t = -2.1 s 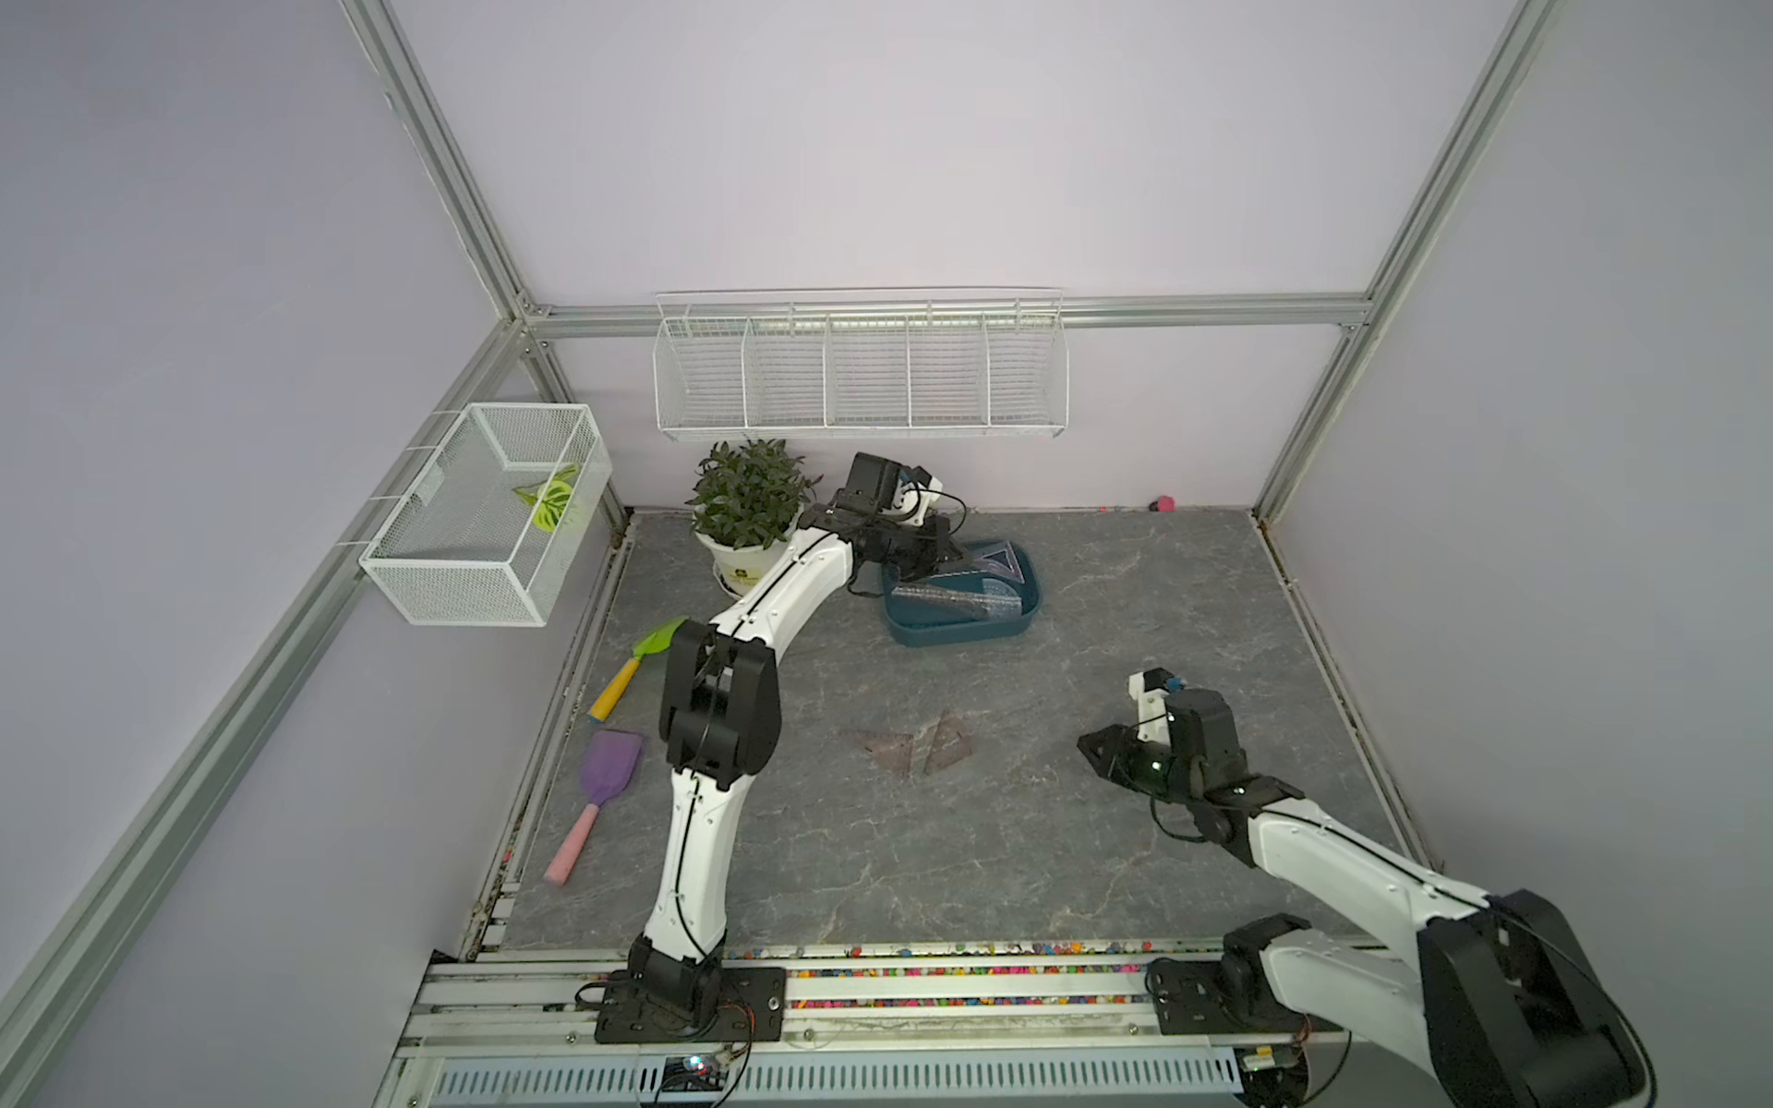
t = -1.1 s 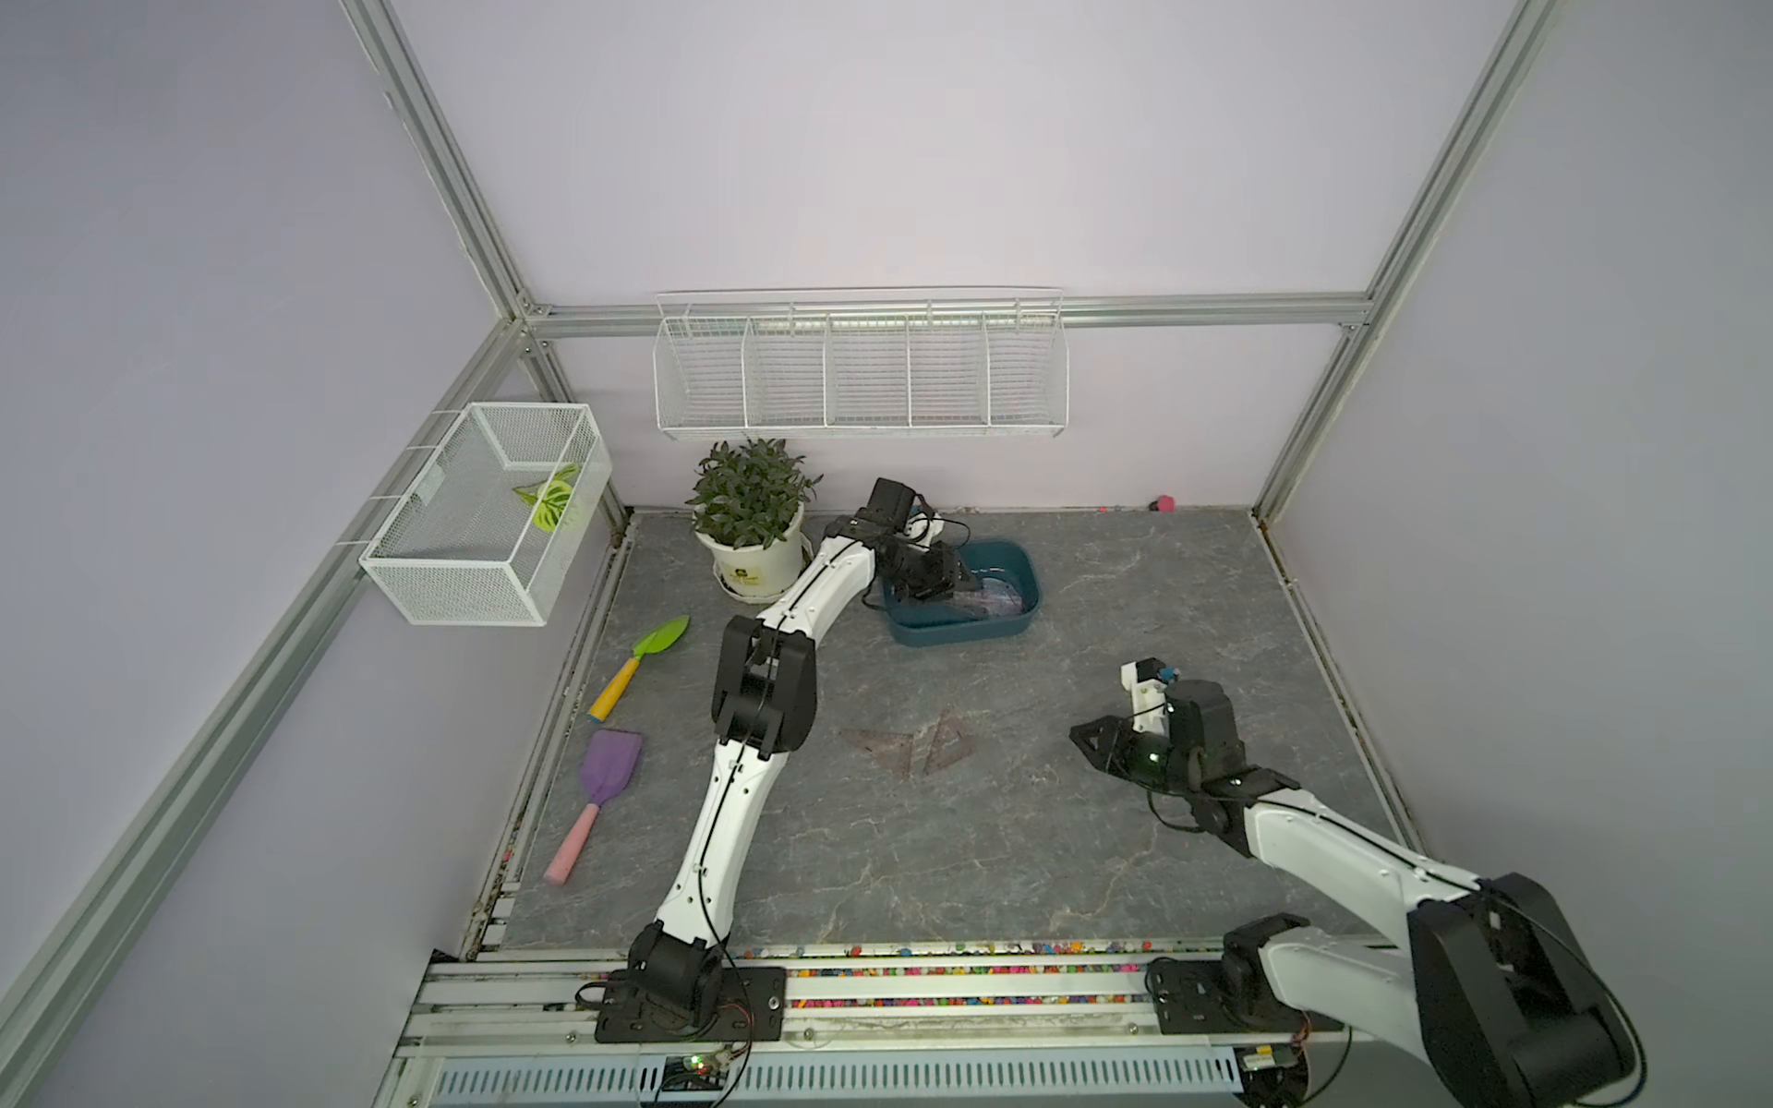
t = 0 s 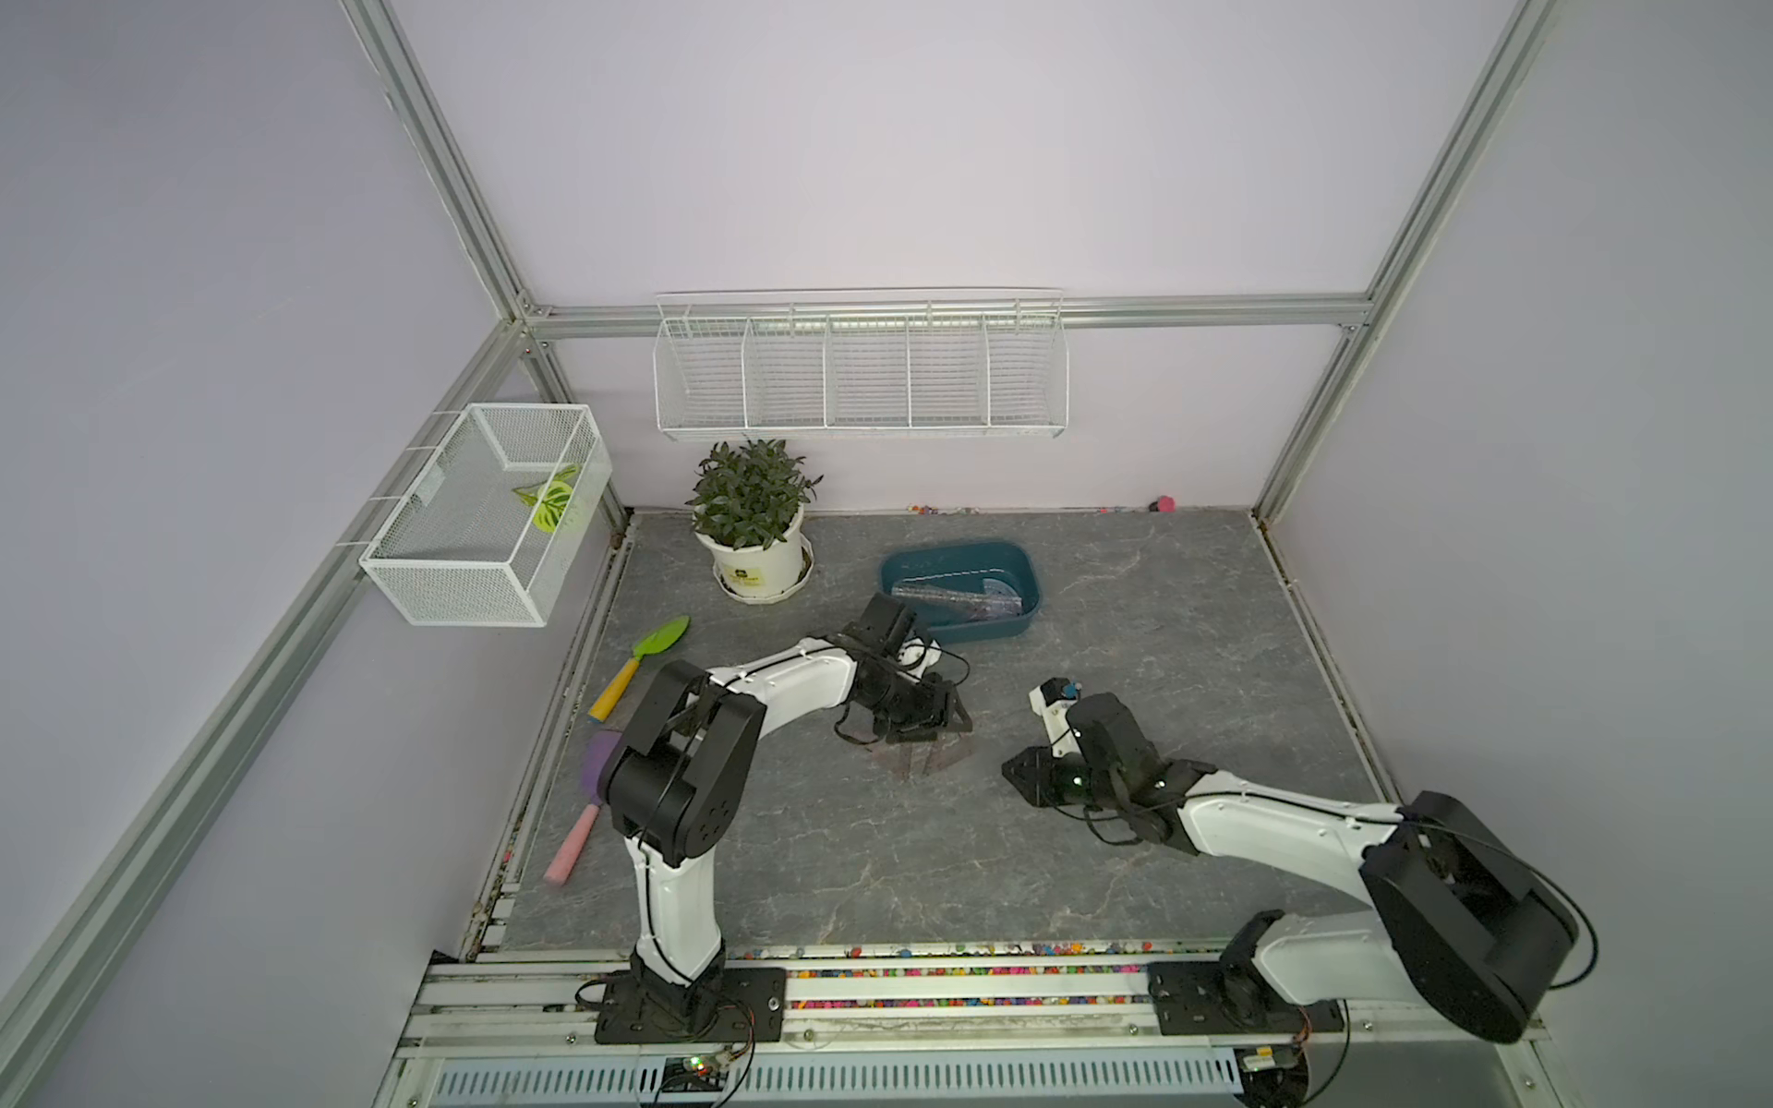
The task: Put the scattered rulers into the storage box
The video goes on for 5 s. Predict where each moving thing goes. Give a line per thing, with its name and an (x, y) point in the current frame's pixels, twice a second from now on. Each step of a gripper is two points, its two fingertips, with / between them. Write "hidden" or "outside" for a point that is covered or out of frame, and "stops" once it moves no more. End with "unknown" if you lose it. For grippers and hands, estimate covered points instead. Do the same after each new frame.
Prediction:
pink translucent protractor: (945, 742) (953, 743) (990, 747) (1003, 748) (1001, 750) (998, 754) (996, 758) stops
robot's left gripper: (936, 736)/(970, 727) (944, 743)/(977, 734) (992, 750)/(1024, 746) (958, 720)/(990, 712) (986, 731)/(1014, 720) (1009, 726)/(1035, 714) (1019, 723)/(1045, 712) (959, 736)/(990, 724) (958, 738)/(989, 727) (960, 752)/(981, 744) (969, 769)/(974, 766)
robot's right gripper: (1003, 769)/(1015, 769) (1004, 766)/(1017, 765) (1038, 748)/(1051, 750) (1023, 731)/(1036, 732) (1013, 728)/(1024, 729) (1018, 764)/(1028, 765) (1009, 767)/(1018, 768) (1014, 755)/(1014, 756) stops

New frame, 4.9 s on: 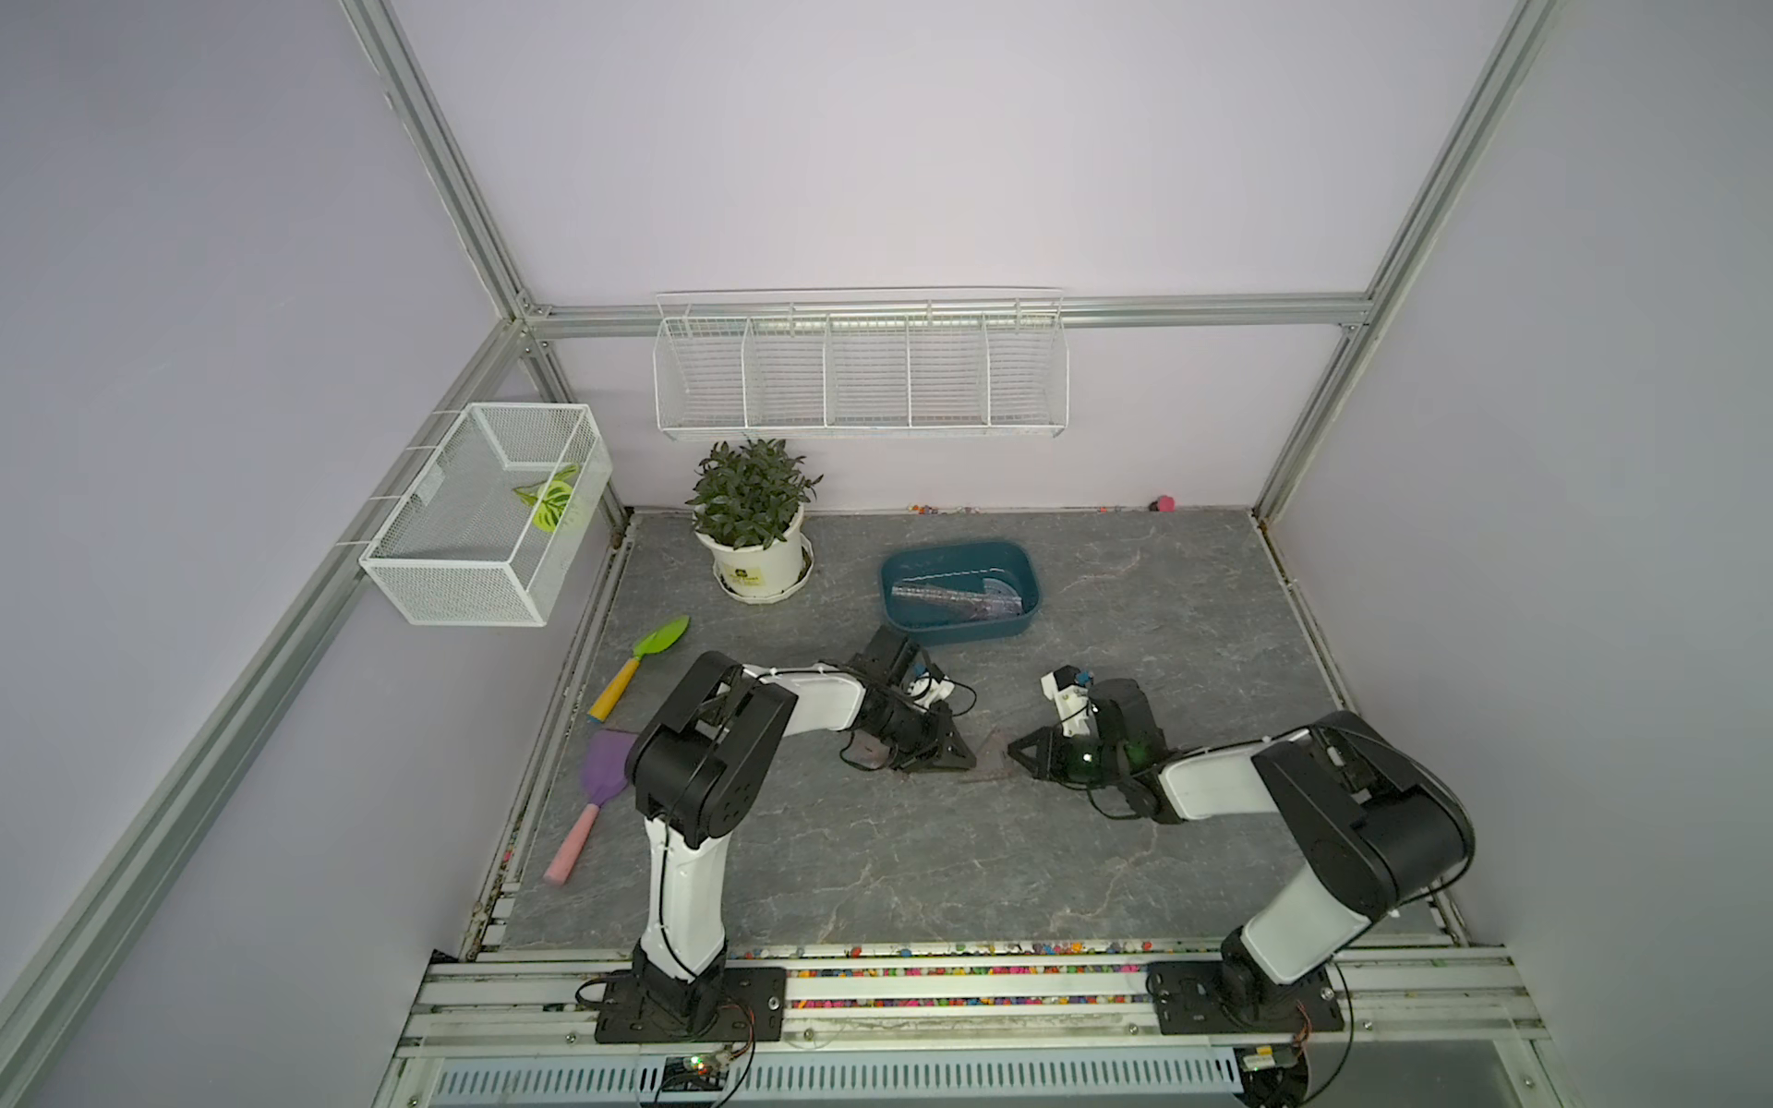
pink translucent protractor: (983, 756) (983, 756) (984, 744) (986, 652) (992, 590) stops
pink translucent triangle ruler: (886, 748) (886, 748) (886, 748) (886, 748) (886, 748) (886, 748) (886, 748) (886, 748) (891, 750) (927, 769) (938, 779)
robot's left gripper: (968, 768)/(974, 764) (974, 769)/(975, 768) (977, 757)/(978, 756) (984, 674)/(985, 674) (989, 595)/(990, 594) (979, 591)/(993, 583) (930, 614)/(954, 604) (828, 721)/(850, 705) (821, 715)/(840, 697) (830, 719)/(848, 701) (860, 715)/(879, 699)
robot's right gripper: (1010, 751)/(1011, 751) (1013, 752)/(1014, 752) (1064, 718)/(1071, 720) (1068, 728)/(1074, 730) (1062, 734)/(1067, 736) (1060, 735)/(1065, 737) (976, 737)/(985, 734) (872, 750)/(908, 722) (873, 754)/(899, 728) (922, 780)/(940, 756) (918, 804)/(949, 763)

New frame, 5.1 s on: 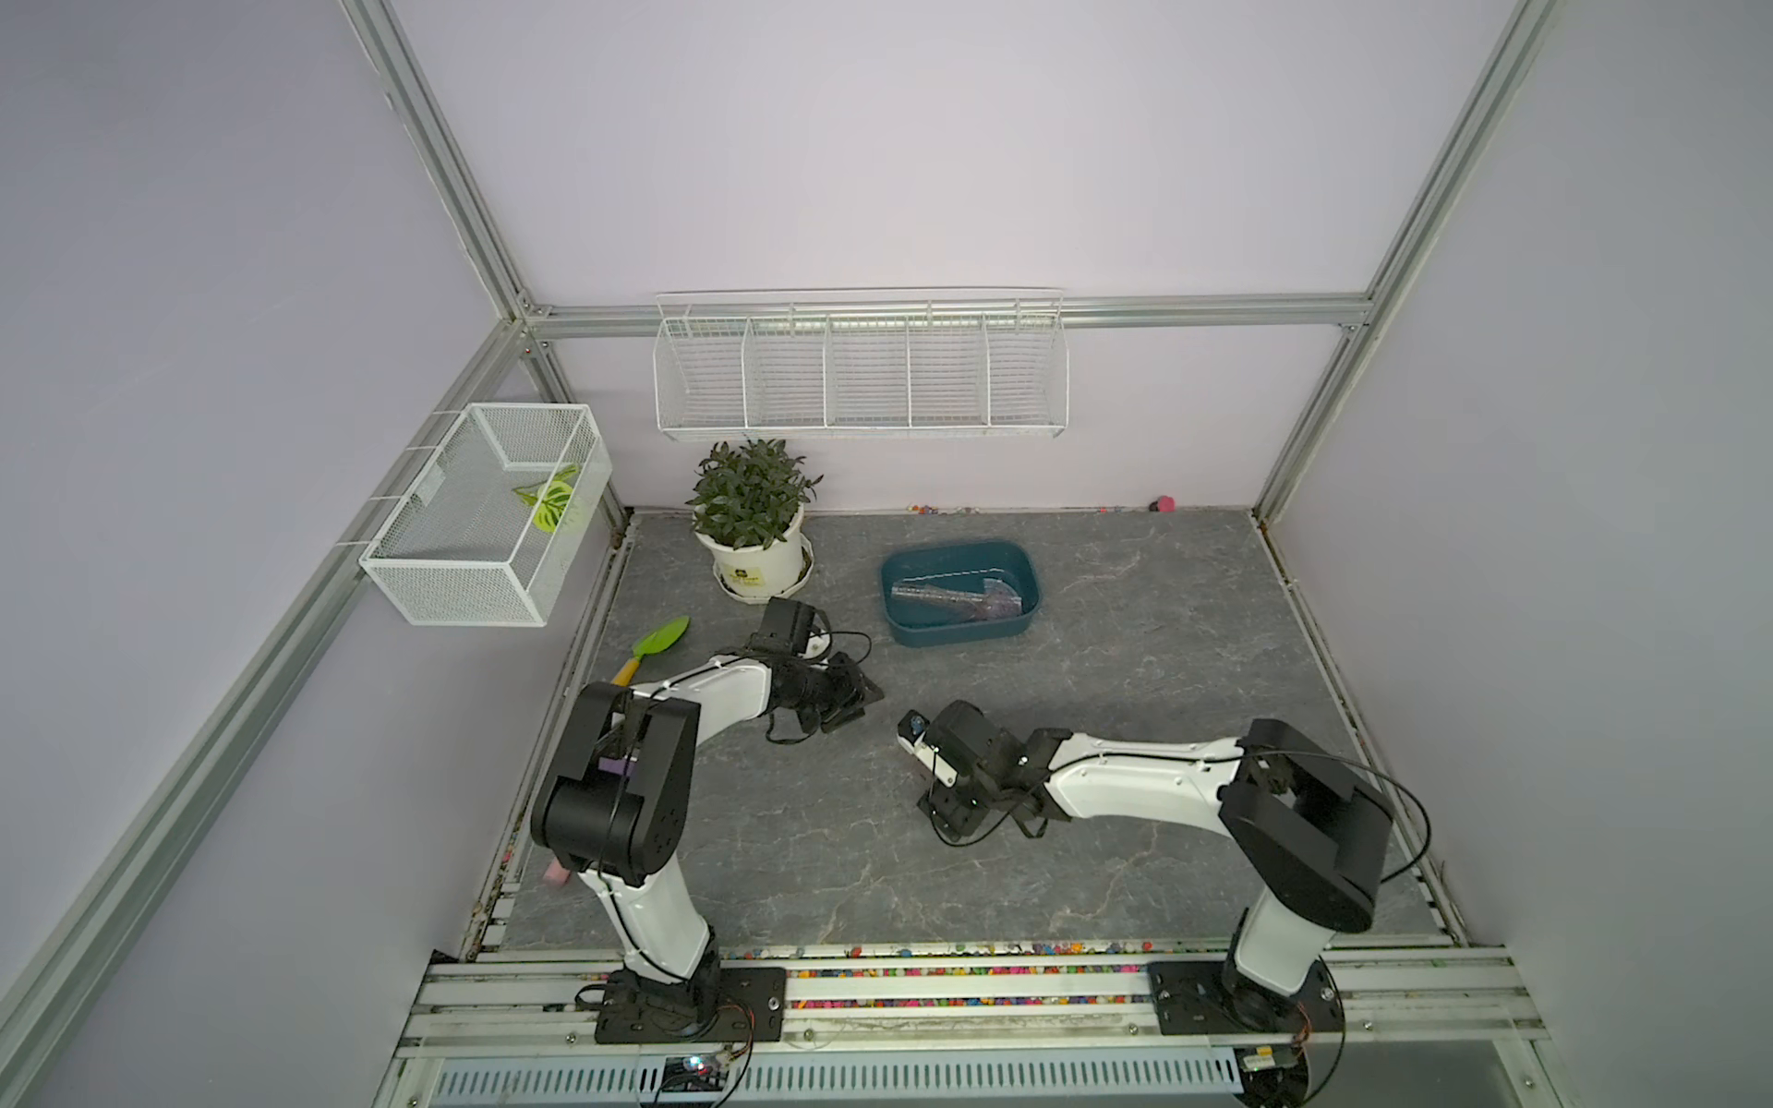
robot's left gripper: (863, 711)/(882, 695) (868, 719)/(887, 703) (888, 728)/(907, 714) (888, 760)/(906, 748) (895, 766)/(912, 754) (895, 778)/(913, 766) (884, 793)/(903, 779) (891, 810)/(910, 796) (907, 813)/(923, 798) (927, 808)/(944, 794) (952, 800)/(969, 787)
robot's right gripper: (928, 809)/(961, 768) (968, 797)/(997, 768) (974, 778)/(999, 759) (966, 758)/(970, 756) (958, 765)/(959, 765) (957, 761)/(958, 761) (956, 762)/(957, 762) (955, 762)/(956, 762) (967, 767)/(969, 766) (979, 766)/(981, 765) (980, 775)/(982, 775)

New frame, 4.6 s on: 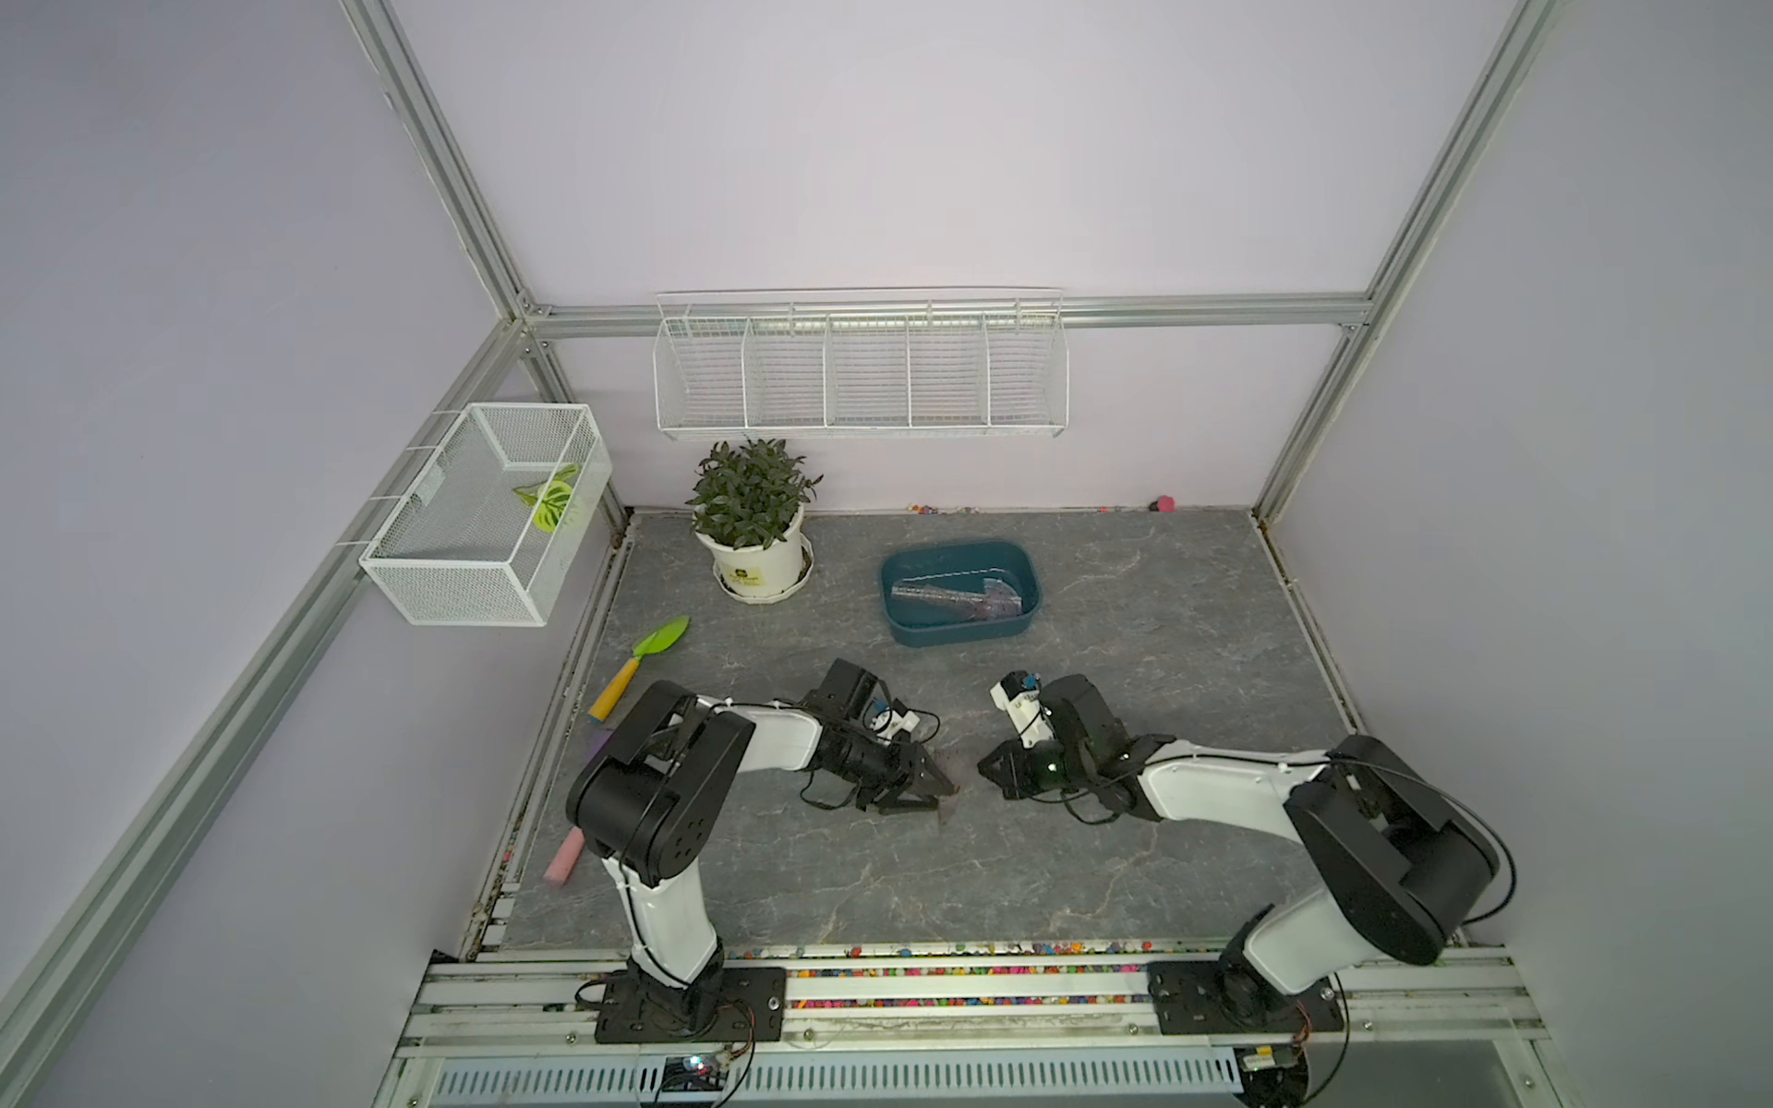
pink translucent triangle ruler: (936, 784) (958, 784) (953, 778) (950, 776) (950, 770) (951, 737) (956, 668) (967, 601) stops
robot's left gripper: (934, 807)/(950, 793) (948, 799)/(966, 787) (916, 783)/(936, 769) (924, 767)/(943, 753) (944, 753)/(961, 741) (957, 751)/(959, 750) (981, 626)/(983, 625) (966, 588)/(968, 586) (968, 573)/(969, 571) (965, 587)/(966, 585) (959, 584)/(990, 546)
robot's right gripper: (980, 768)/(982, 768) (979, 772)/(981, 772) (969, 772)/(970, 771) (967, 771)/(968, 771) (964, 768)/(965, 768) (971, 771)/(972, 771) (1036, 752)/(1037, 752) stops

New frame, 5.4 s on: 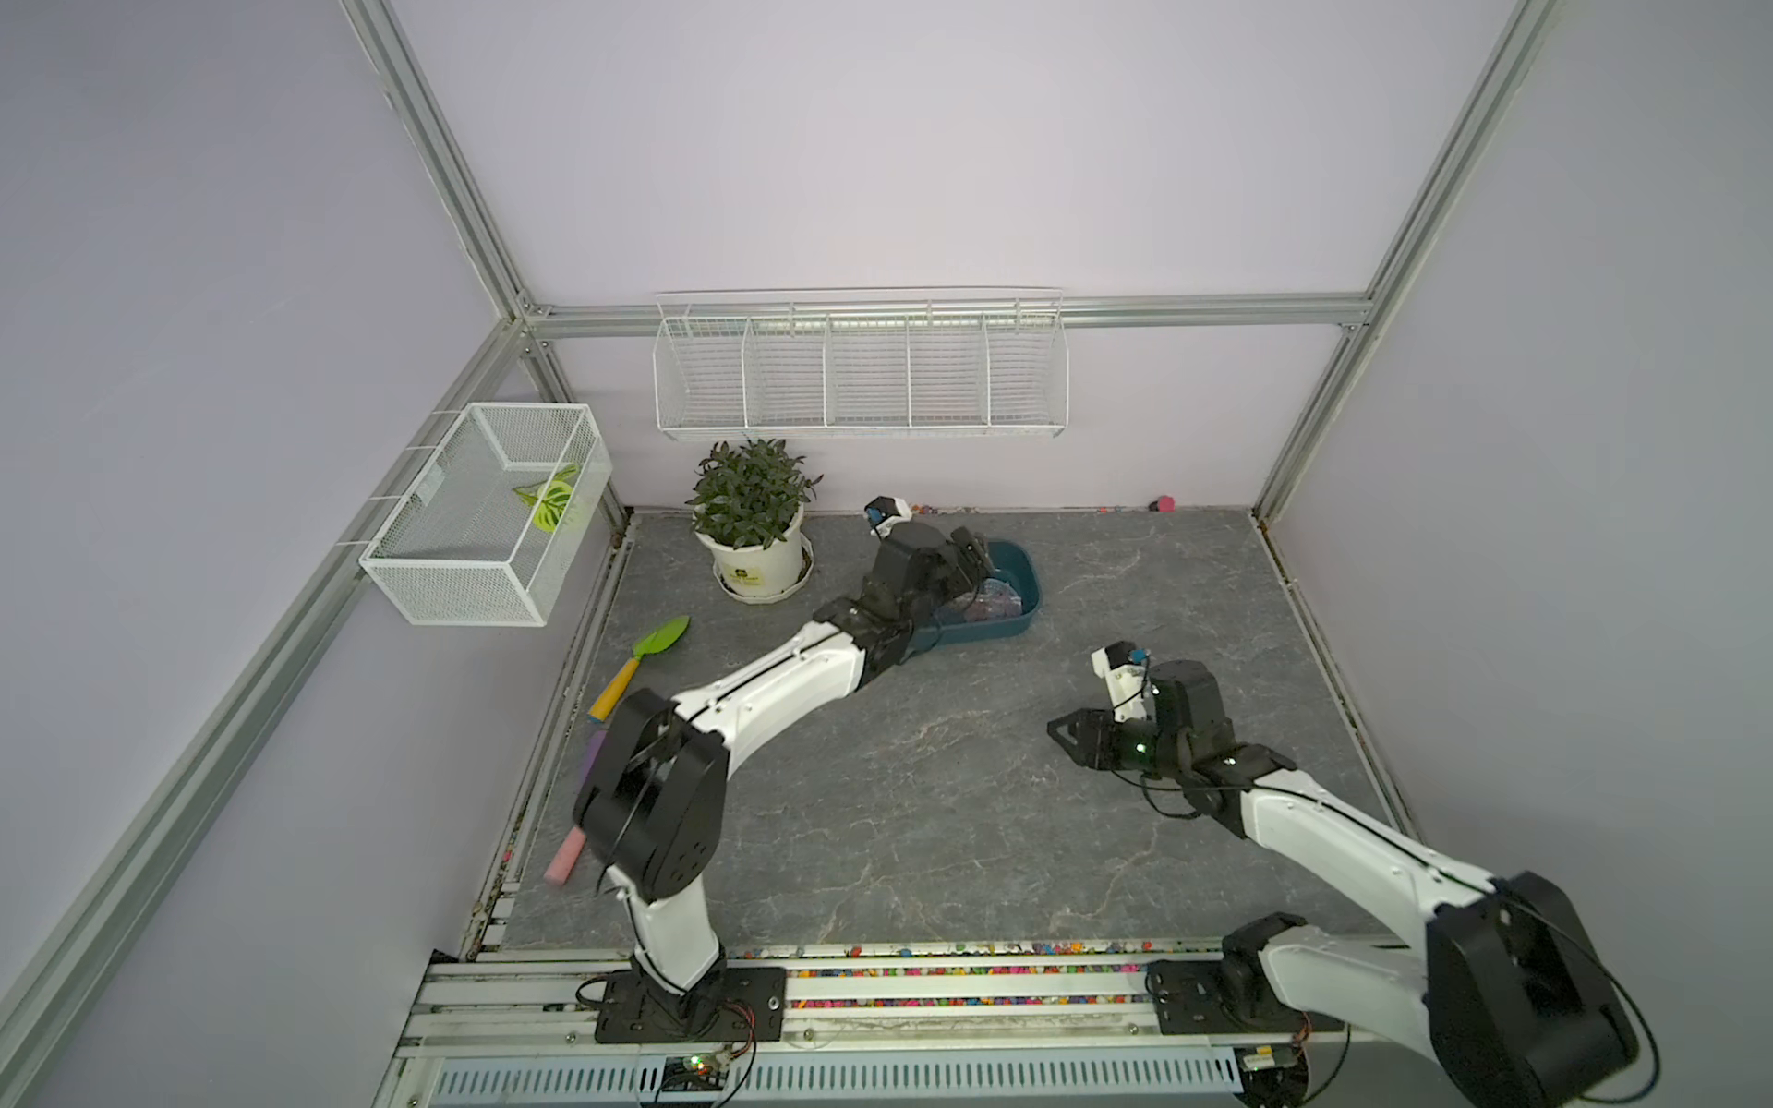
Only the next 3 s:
robot's left gripper: (930, 571)/(984, 540) (768, 620)/(827, 617) (730, 614)/(788, 617) (728, 653)/(782, 657) (715, 646)/(770, 644) (683, 668)/(744, 663) (672, 656)/(739, 647)
robot's right gripper: (1049, 728)/(1070, 729) (1152, 670)/(1215, 676) (1155, 659)/(1224, 665) stops

